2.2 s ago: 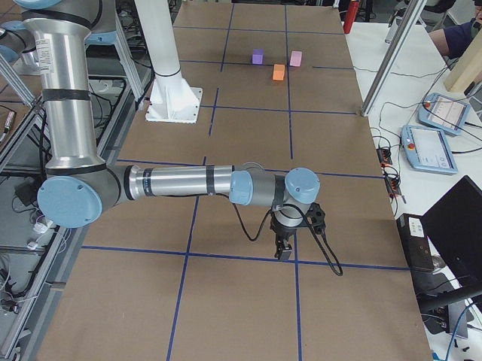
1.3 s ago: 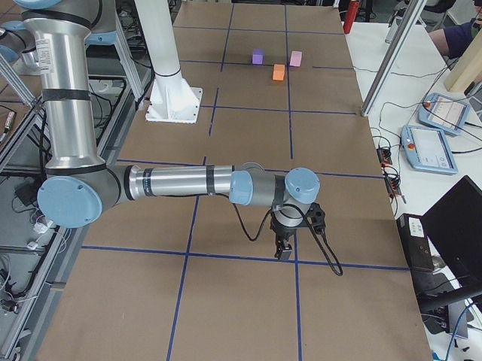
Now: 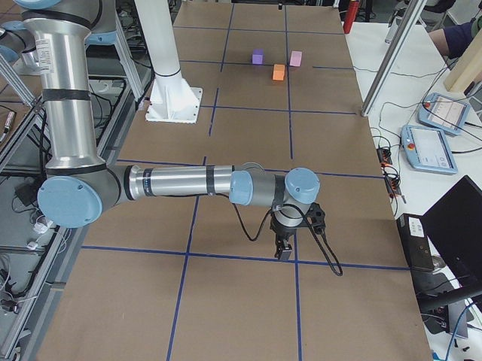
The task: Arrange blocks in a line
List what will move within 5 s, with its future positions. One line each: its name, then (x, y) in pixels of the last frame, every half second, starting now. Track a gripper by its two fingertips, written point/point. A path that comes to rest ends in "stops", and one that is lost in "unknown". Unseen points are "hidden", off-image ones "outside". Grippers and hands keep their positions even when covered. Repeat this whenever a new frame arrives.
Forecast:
orange block: (279, 72) (279, 72) (279, 72) (279, 72) (279, 72) (279, 72) (279, 72) (279, 72) (281, 66) (283, 61) (284, 55)
left gripper: (280, 9)/(280, 5) (283, 31)/(283, 26) (281, 50)/(281, 46) (280, 60)/(281, 55) (282, 66)/(282, 61) (281, 69)/(281, 64) (280, 72)/(280, 66) (279, 74)/(279, 69) (281, 69)/(282, 64) (283, 63)/(284, 58) (284, 57)/(285, 52)

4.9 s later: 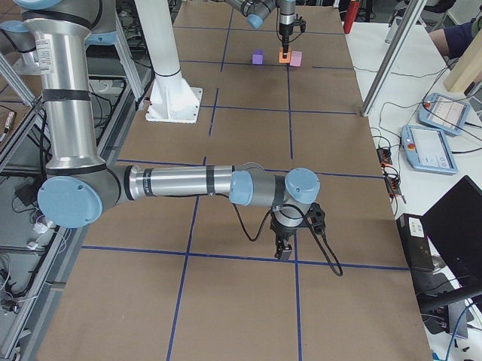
orange block: (285, 56) (282, 47) (280, 46) (280, 48) (280, 51) (280, 54) (280, 55) stops
left gripper: (285, 58)/(285, 53) (281, 49)/(282, 45) (280, 49)/(280, 45) (279, 51)/(280, 47) (279, 54)/(280, 49) (279, 56)/(280, 51) (279, 58)/(280, 53) (278, 59)/(279, 54) (277, 59)/(278, 55) (277, 59)/(278, 54) (279, 54)/(280, 49)

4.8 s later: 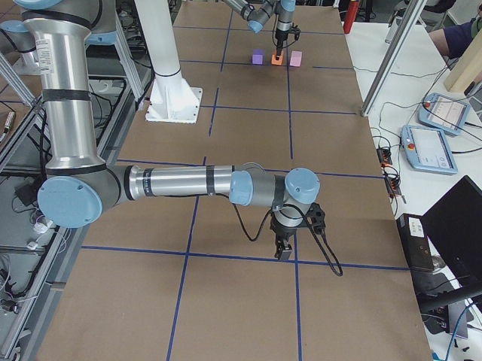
left gripper: (277, 59)/(278, 54) (281, 46)/(282, 41) (285, 33)/(286, 28) (289, 21)/(290, 17) outside outside outside outside outside outside outside

